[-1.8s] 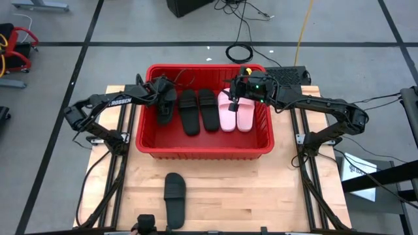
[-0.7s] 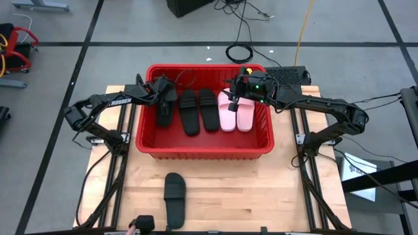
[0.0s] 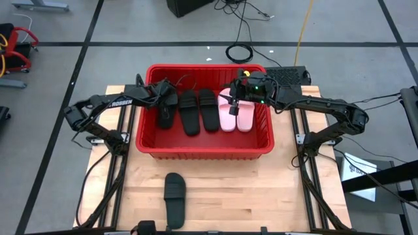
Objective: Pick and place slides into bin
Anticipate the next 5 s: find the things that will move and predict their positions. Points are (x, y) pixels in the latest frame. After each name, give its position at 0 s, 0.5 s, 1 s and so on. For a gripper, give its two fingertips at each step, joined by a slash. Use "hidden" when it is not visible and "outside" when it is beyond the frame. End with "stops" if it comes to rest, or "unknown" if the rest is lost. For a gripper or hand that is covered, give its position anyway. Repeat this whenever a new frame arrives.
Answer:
robot's left gripper: (168, 97)/(169, 105) (169, 99)/(170, 107) (170, 96)/(172, 105) (170, 97)/(172, 106) (169, 103)/(171, 113) (171, 114)/(174, 123) (179, 140)/(181, 150) (182, 169)/(182, 178) (181, 188)/(180, 198) (176, 199)/(176, 205) (175, 201)/(174, 206)
robot's right gripper: (218, 92)/(220, 85) (218, 92)/(220, 85) (218, 92)/(220, 85) (216, 95)/(218, 87) (213, 104)/(214, 97) (214, 118)/(215, 110) (215, 144)/(215, 136) (218, 168)/(217, 159) (220, 173)/(219, 164) (219, 175)/(217, 166) (219, 176)/(217, 167)

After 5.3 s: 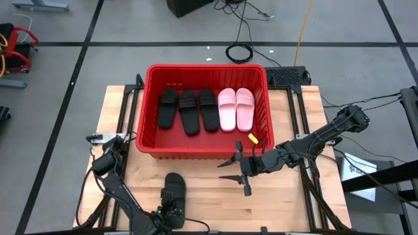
dark grey slide sandal: (174, 200) (174, 200) (174, 197) (174, 193) (170, 186) (169, 186) (169, 187) (173, 193) (177, 200) (182, 206) (180, 196)
robot's left gripper: (177, 199)/(176, 206) (178, 192)/(177, 199) (178, 185)/(178, 191) (175, 180)/(175, 186) (166, 171)/(167, 176) (165, 173)/(166, 175) (165, 174)/(165, 175) (172, 181)/(172, 181) (176, 186)/(176, 186) (184, 193)/(184, 194) (185, 184)/(185, 185)

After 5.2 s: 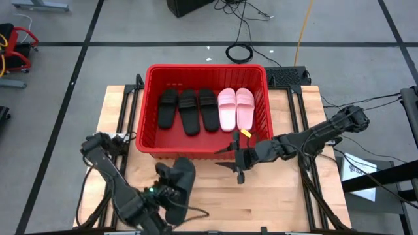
dark grey slide sandal: (180, 191) (166, 146) (164, 118) (167, 105) (169, 101) (168, 102) (166, 104) stops
robot's left gripper: (182, 175)/(182, 175) (163, 127)/(163, 128) (166, 106)/(166, 107) (166, 90)/(166, 91) (171, 87)/(171, 88) (169, 87)/(169, 88) (165, 91)/(165, 91) (164, 90)/(164, 92) (163, 91)/(163, 96) (162, 87)/(164, 96) (164, 90)/(165, 100)
robot's right gripper: (215, 163)/(214, 154) (212, 140)/(212, 132) (211, 122)/(212, 114) (215, 110)/(216, 103) (217, 100)/(218, 93) (219, 96)/(220, 89) stops

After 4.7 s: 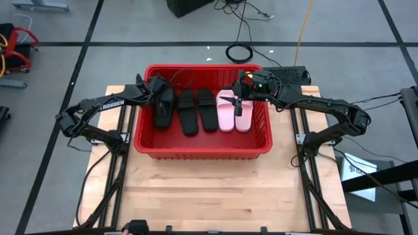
robot's left gripper: (162, 89)/(164, 99) (164, 90)/(166, 100) (164, 93)/(166, 103) (165, 95)/(167, 104) (163, 93)/(165, 102) (163, 97)/(165, 107) (164, 100)/(167, 110) (162, 104)/(167, 115) (168, 120)/(170, 133) (167, 129)/(167, 141) (171, 128)/(170, 141)
robot's right gripper: (219, 95)/(220, 88) (219, 95)/(220, 88) (219, 95)/(220, 88) (219, 95)/(220, 88) (219, 95)/(220, 88) (219, 97)/(220, 90) (216, 103)/(217, 96) (215, 114)/(215, 106) (212, 127)/(211, 119) (213, 131)/(211, 124) (212, 134)/(211, 126)

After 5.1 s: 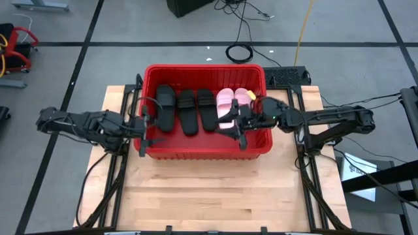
robot's left gripper: (168, 126)/(167, 139) (162, 116)/(162, 129) (153, 118)/(152, 131) (146, 117)/(146, 130) (138, 115)/(138, 128) (145, 123)/(143, 136) (151, 128)/(149, 141) stops
robot's right gripper: (213, 131)/(212, 123) (218, 123)/(218, 115) (254, 120)/(252, 112) (283, 121)/(280, 112) (294, 119)/(292, 111) (291, 123)/(289, 115) (285, 126)/(282, 119) (284, 127)/(282, 119) (274, 129)/(273, 122) (262, 131)/(262, 124) (260, 132)/(260, 125)

